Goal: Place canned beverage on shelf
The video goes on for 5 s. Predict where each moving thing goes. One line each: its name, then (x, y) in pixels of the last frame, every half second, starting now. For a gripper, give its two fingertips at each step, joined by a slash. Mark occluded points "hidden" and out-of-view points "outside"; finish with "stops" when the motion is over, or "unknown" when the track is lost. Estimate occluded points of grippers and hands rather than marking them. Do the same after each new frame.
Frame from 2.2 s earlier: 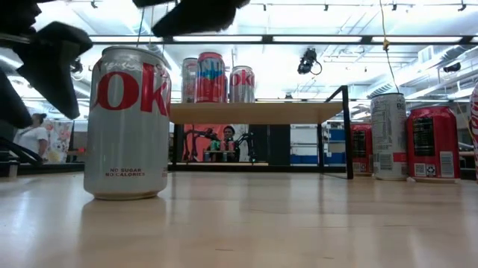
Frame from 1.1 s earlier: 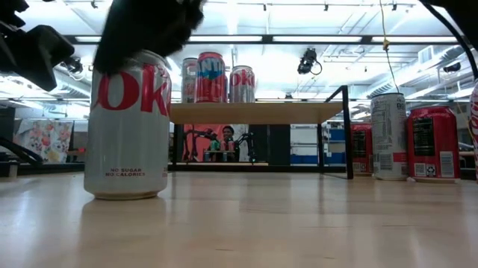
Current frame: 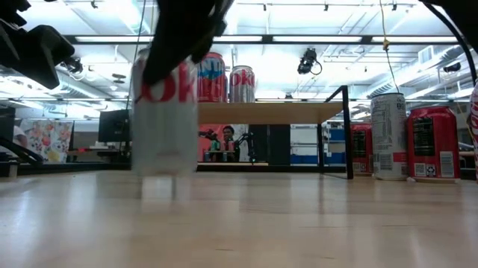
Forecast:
silver Diet Coke can: (164, 113) (204, 54) (230, 50) (239, 65) (241, 70) (242, 75) (243, 79) stops
robot's right gripper: (148, 78)/(157, 86) (199, 16)/(201, 28) (224, 32)/(225, 39) (235, 48)/(235, 56) (237, 55)/(237, 64) (234, 58)/(235, 66) (235, 65)/(237, 71) (234, 64)/(237, 71) (234, 63)/(236, 70) (233, 63)/(236, 70) (230, 44)/(234, 53)

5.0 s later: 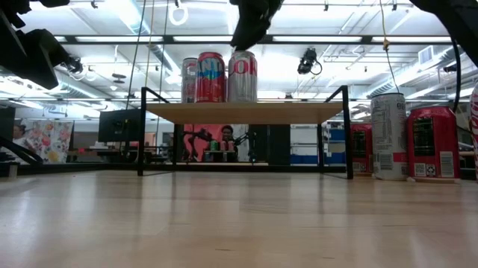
red Star Wars Coca-Cola can: (477, 132) (477, 132) (477, 132) (477, 132) (477, 132) (477, 132) (477, 132) (477, 132) (474, 132) (471, 132) (433, 132)
robot's left gripper: (52, 85)/(19, 60) (68, 93)/(32, 68) (80, 96)/(44, 77) (80, 96)/(43, 79) (82, 96)/(42, 79) (85, 95)/(43, 81) (83, 96)/(40, 81) stops
robot's right gripper: (230, 44)/(234, 53) (259, 30)/(261, 39) (281, 33)/(284, 42) (329, 49)/(332, 58) (400, 57)/(399, 74) (468, 72)/(459, 87) outside outside outside outside (465, 122)/(442, 137)

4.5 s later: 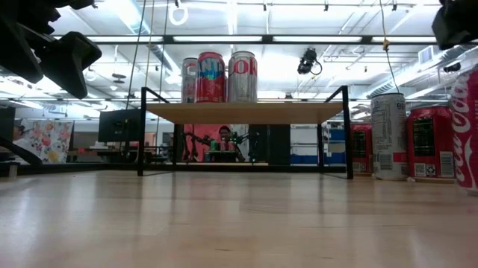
red Star Wars Coca-Cola can: (471, 132) (433, 132) (388, 133) (331, 134) (274, 135) (264, 135) (266, 136) stops
robot's left gripper: (82, 96)/(39, 81) (82, 96)/(39, 81) (82, 96)/(39, 80) (82, 96)/(39, 80) (82, 95)/(39, 79) (115, 82)/(91, 68) (179, 102)/(186, 100) (219, 120)/(232, 117) (230, 119)/(240, 110) (221, 118)/(230, 113) (231, 121)/(244, 114)
robot's right gripper: outside (465, 122)/(442, 137) (366, 145)/(360, 147) (281, 144)/(285, 145) (260, 117)/(263, 127) (300, 110)/(296, 116) (302, 121)/(305, 117) (283, 128)/(294, 126) (284, 131)/(291, 126) (302, 147)/(305, 136) (283, 132)/(291, 129)

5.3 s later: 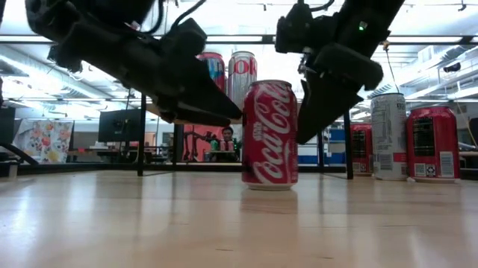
red Star Wars Coca-Cola can: (270, 135) (267, 135) (266, 135) (263, 137) (263, 137) (263, 137) (263, 137) stops
robot's left gripper: (230, 123)/(240, 115) (213, 130)/(223, 129) (228, 128)/(240, 122) (210, 135)/(218, 132) (196, 162)/(193, 159) (210, 134)/(222, 137) (221, 134)/(230, 130) (212, 131)/(225, 133) (225, 126)/(237, 122) (204, 148)/(206, 150) (173, 122)/(165, 122)
robot's right gripper: (294, 143)/(294, 133) (306, 148)/(307, 139) (281, 134)/(287, 129) (299, 149)/(301, 138) (326, 145)/(323, 142) (282, 126)/(288, 124) (281, 132)/(283, 126) (283, 129)/(286, 124) (283, 132)/(284, 124) (289, 106)/(287, 104) (262, 75)/(260, 83)

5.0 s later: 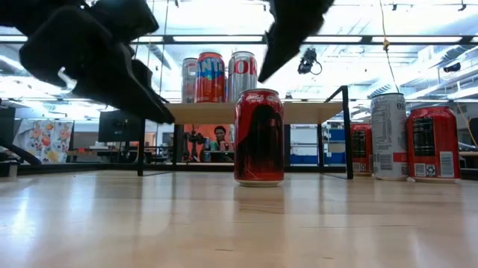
red Star Wars Coca-Cola can: (259, 138) (259, 138) (262, 133) (272, 95) (278, 78) (282, 66) (279, 76) (277, 84) (275, 86) stops
robot's left gripper: (173, 122)/(165, 122) (175, 112)/(168, 109) (169, 116)/(164, 111) (167, 118)/(163, 112) (186, 104)/(185, 94) (182, 65)/(176, 46) (188, 67)/(185, 55) (194, 74)/(192, 64) (194, 75)/(192, 65) stops
robot's right gripper: (262, 75)/(260, 83) (233, 80)/(238, 87) (246, 133)/(247, 133) (269, 117)/(264, 118) (269, 45)/(267, 56) (276, 62)/(275, 68) (272, 72)/(272, 78) (270, 81)/(270, 86) (267, 88)/(267, 93) (267, 83)/(268, 87) (277, 61)/(279, 61)

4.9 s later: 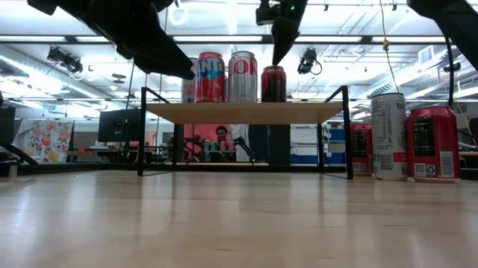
robot's left gripper: (194, 76)/(191, 66) (194, 78)/(192, 68) (198, 71)/(196, 61) (195, 38)/(190, 19) outside outside outside outside outside (193, 9)/outside (190, 5)/outside
robot's right gripper: (271, 65)/(272, 66) (285, 46)/(292, 48) (284, 21)/(293, 28) (315, 14)/(325, 20) (351, 7)/(362, 20) (385, 17)/(393, 28) (417, 30)/(423, 44) (439, 71)/(444, 70) (423, 98)/(435, 92) (423, 119)/(432, 115) (431, 134)/(438, 132)

